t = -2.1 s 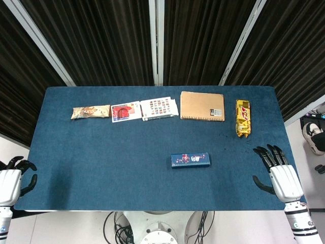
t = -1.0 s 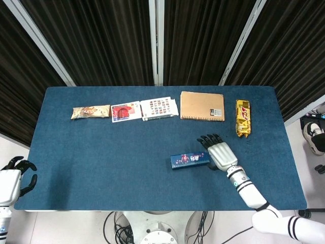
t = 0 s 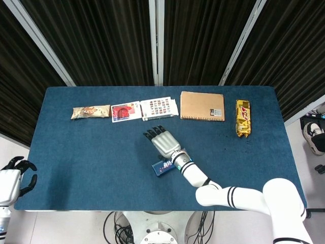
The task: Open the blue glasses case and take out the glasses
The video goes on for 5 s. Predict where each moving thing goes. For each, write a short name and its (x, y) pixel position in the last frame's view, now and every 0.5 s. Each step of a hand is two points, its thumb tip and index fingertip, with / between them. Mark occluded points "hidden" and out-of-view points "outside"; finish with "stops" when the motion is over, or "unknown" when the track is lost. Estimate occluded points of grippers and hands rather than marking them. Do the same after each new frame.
blue glasses case: (171, 162) (172, 163) (172, 163) (172, 163) (167, 161) (163, 157) (161, 153) (159, 151) (159, 151) (159, 151) (165, 146)
thin-framed glasses: hidden hidden hidden hidden hidden hidden (165, 157) (165, 157) (165, 157) (165, 157) (171, 150)
right robot hand: (159, 156)/(144, 134) (170, 165)/(156, 144) (173, 168)/(161, 153) (174, 168)/(164, 156) (170, 165)/(159, 155) (165, 159)/(153, 148) (162, 153)/(148, 139) (164, 155)/(151, 139) (172, 169)/(160, 155) (155, 180)/(138, 165) (167, 181)/(149, 167)

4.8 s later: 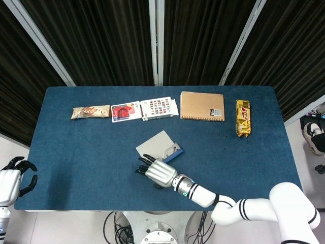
blue glasses case: (159, 151) (174, 139) (178, 135) (178, 135) (175, 139) (171, 155) (174, 160) (175, 160) (175, 160) (174, 158) (174, 150)
thin-framed glasses: (165, 157) (182, 141) (186, 135) (186, 135) (181, 138) (166, 149) (167, 154) (169, 155) (169, 155) (168, 153) (170, 146)
right robot hand: (154, 185)/(136, 172) (185, 174)/(170, 160) (199, 163)/(188, 146) (199, 146)/(190, 126) (189, 138)/(180, 119) (166, 149)/(153, 135) (167, 152)/(155, 138) (169, 152)/(159, 142) (168, 152)/(161, 144) (167, 149)/(161, 141) (170, 141)/(165, 134)

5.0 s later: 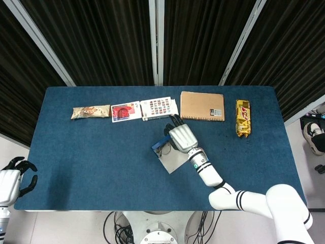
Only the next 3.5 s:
thin-framed glasses: (170, 146) (181, 154) (186, 159) (186, 160) (186, 160) (180, 163) (159, 169) (147, 170)
right robot hand: (170, 141)/(165, 134) (173, 139)/(168, 131) (173, 140)/(165, 124) (188, 158)/(180, 147) (188, 160)/(183, 155) (181, 163)/(176, 158) (162, 167)/(154, 161) (156, 167)/(138, 155)

